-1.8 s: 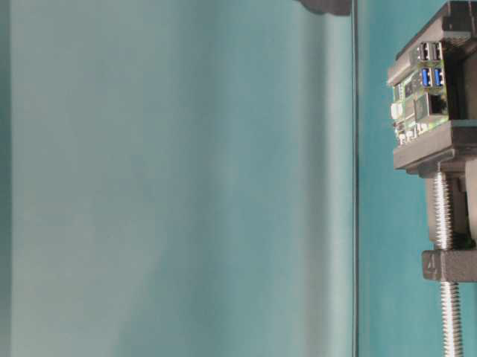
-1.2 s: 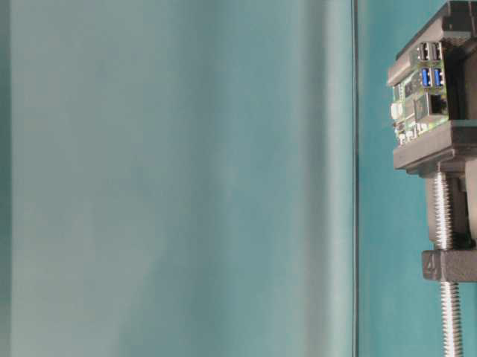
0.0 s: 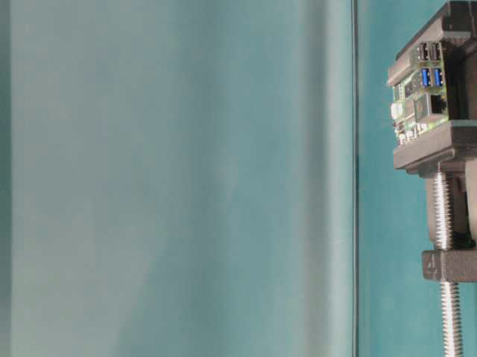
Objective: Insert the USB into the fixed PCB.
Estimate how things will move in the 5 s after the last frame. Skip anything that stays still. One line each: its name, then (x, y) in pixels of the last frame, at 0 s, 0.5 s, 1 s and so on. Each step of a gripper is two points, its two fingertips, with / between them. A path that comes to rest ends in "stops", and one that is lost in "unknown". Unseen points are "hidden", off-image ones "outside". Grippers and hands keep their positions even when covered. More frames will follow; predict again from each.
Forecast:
silver USB plug: hidden hidden hidden (461, 33) (448, 42) (440, 50) (432, 54) stops
right gripper: outside outside outside (471, 39)/(466, 24) (457, 48)/(450, 33) (448, 56)/(441, 43) (440, 60)/(432, 46) (439, 58)/(431, 44) (439, 58)/(431, 44) (437, 59)/(430, 46) (436, 61)/(429, 47)

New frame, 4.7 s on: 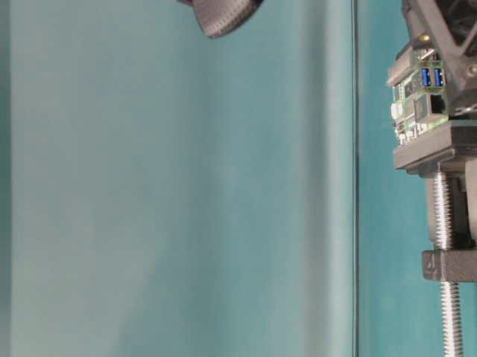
right gripper: (437, 60)/(429, 46) (436, 61)/(428, 48) (434, 63)/(427, 50) (433, 64)/(425, 51) (432, 63)/(425, 50) (432, 62)/(424, 48) (431, 60)/(423, 47) (426, 61)/(419, 48) stops

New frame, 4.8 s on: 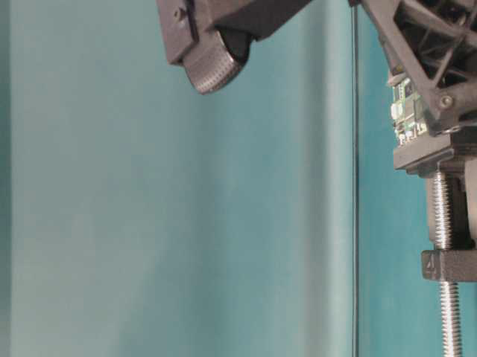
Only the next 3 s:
right gripper: (428, 64)/(420, 51) (426, 63)/(419, 50) (425, 64)/(415, 48) (424, 65)/(412, 47) (422, 64)/(406, 43) (418, 61)/(397, 35) (416, 60)/(392, 30)

